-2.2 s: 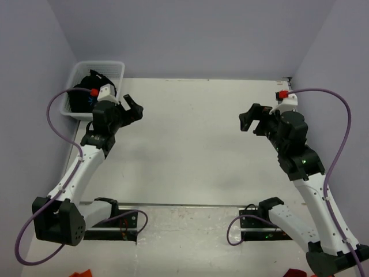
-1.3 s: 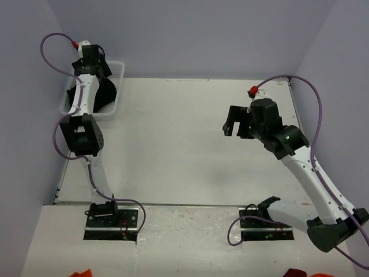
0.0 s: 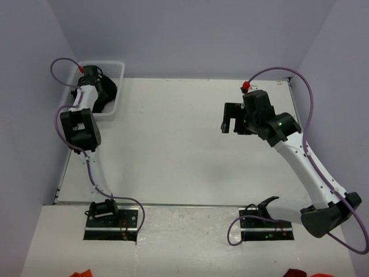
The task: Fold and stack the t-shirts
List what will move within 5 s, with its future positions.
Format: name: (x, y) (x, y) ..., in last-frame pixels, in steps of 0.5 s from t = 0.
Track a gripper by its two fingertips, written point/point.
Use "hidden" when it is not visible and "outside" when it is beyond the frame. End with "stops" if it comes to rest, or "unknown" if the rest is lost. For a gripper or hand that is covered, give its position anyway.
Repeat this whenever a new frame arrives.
black t-shirt: (94, 93) (102, 60) (171, 91) (185, 131) (187, 164) stops
robot's left gripper: (101, 100)/(101, 100) (95, 31)/(95, 31) (155, 29)/(155, 29) (149, 109)/(161, 108) (144, 101)/(157, 101) (166, 138)/(178, 139) (178, 143)/(190, 145) (184, 139)/(189, 139) (183, 138)/(184, 139) (176, 143)/(188, 146) (171, 154)/(175, 154)
robot's right gripper: (222, 127)/(244, 127) (225, 126)/(247, 127) (232, 129)/(254, 133) (224, 137)/(245, 139) (215, 171)/(230, 170) (200, 162)/(213, 162) (203, 160)/(203, 160) (204, 159)/(204, 159) stops

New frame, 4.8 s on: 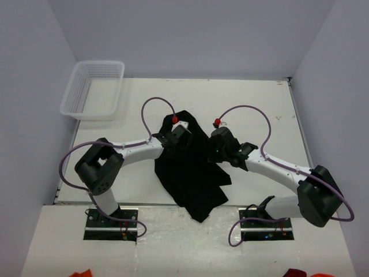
black t-shirt: (187, 164) (187, 163) (186, 163) (185, 146) (190, 128) (195, 133) (197, 150) (201, 146) (144, 138) (149, 142) (174, 141)
robot's left gripper: (171, 153)/(181, 156) (171, 152)/(172, 152) (166, 140)/(166, 140) (147, 120)/(147, 120) (132, 114)/(132, 114) (118, 112)/(118, 112) (105, 110)/(105, 110) (130, 96)/(130, 96) (18, 92)/(18, 92) outside (119, 17)/(119, 17)
robot's right gripper: (206, 157)/(206, 157) (206, 158)/(206, 158) (210, 154)/(210, 154) (235, 121)/(235, 121) (262, 104)/(262, 104) (287, 105)/(287, 105) (299, 120)/(299, 120) (284, 111)/(284, 111) (290, 117)/(290, 117) (264, 145)/(264, 145) (256, 149)/(256, 149)

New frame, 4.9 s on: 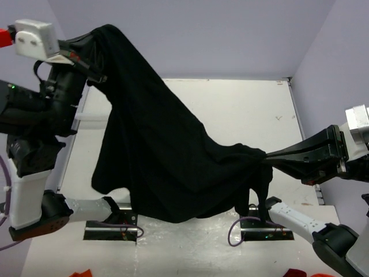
black t-shirt: (163, 143) (196, 138) (202, 140) (207, 143) (214, 136) (213, 136) (213, 136) (213, 136) (213, 136) (213, 130) (209, 131)
robot's left gripper: (102, 28)/(102, 28) (163, 24)/(163, 24) (187, 70)/(187, 70) (166, 73)/(180, 75) (174, 94)/(194, 96) (190, 157)/(203, 165) (192, 174)/(205, 184) (199, 185)/(209, 193) (204, 191)/(204, 191) (200, 170)/(200, 170) (173, 145)/(173, 145)
robot's right gripper: (260, 153)/(260, 153) (251, 115)/(251, 115) (266, 101)/(266, 101) (266, 104)/(266, 104) (275, 89)/(275, 89) (267, 93)/(267, 93) (264, 95)/(264, 95) stops

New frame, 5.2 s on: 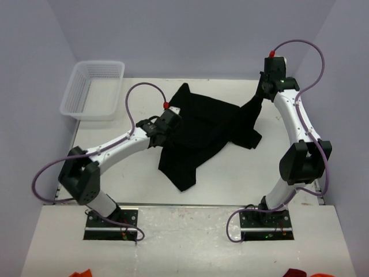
robot's left gripper: (166, 143)/(168, 144) (159, 136)/(178, 141) (165, 152)/(174, 157) (174, 147)/(183, 151) (173, 141)/(173, 141) (167, 141)/(167, 141) (158, 155)/(158, 155) (161, 175)/(164, 176) (143, 161)/(164, 165) (153, 167)/(173, 173) (170, 183)/(176, 186)
robot's right gripper: (263, 94)/(263, 94) (259, 95)/(259, 95) (257, 96)/(257, 96) (257, 96)/(257, 96) (257, 96)/(257, 96) (257, 95)/(257, 95) (261, 88)/(261, 88) (257, 88)/(257, 88) (250, 88)/(251, 88) (244, 77)/(263, 78) (251, 95)/(268, 98)

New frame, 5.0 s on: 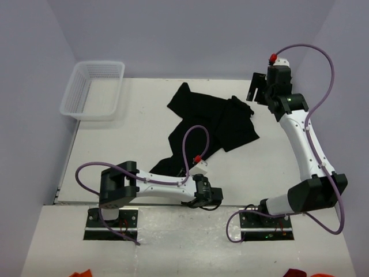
robot's left gripper: (171, 182)/(176, 185) (167, 178)/(173, 179) (163, 173)/(168, 174) (167, 169)/(173, 171) (169, 168)/(176, 170) (162, 171)/(168, 171) (161, 171)/(164, 172) (158, 172)/(158, 172) (157, 171)/(157, 171) (159, 169)/(159, 169) (163, 167)/(163, 167)
robot's right gripper: (251, 94)/(268, 97) (247, 99)/(264, 102) (246, 100)/(262, 103) (243, 101)/(259, 104) (242, 102)/(259, 104) (242, 102)/(258, 105) (240, 103)/(257, 105) (242, 109)/(259, 113) (251, 123)/(264, 129) (253, 138)/(263, 145) (254, 131)/(263, 137)

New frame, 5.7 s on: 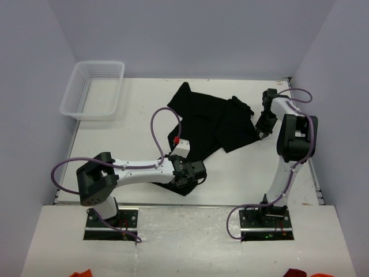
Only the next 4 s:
robot's right gripper: (259, 138)/(261, 139) (260, 139)/(260, 139) (255, 141)/(255, 141) (247, 133)/(247, 133) (235, 128)/(235, 128) (233, 127)/(246, 130) (246, 134)/(246, 134) (240, 138)/(240, 138) (224, 139)/(224, 139)

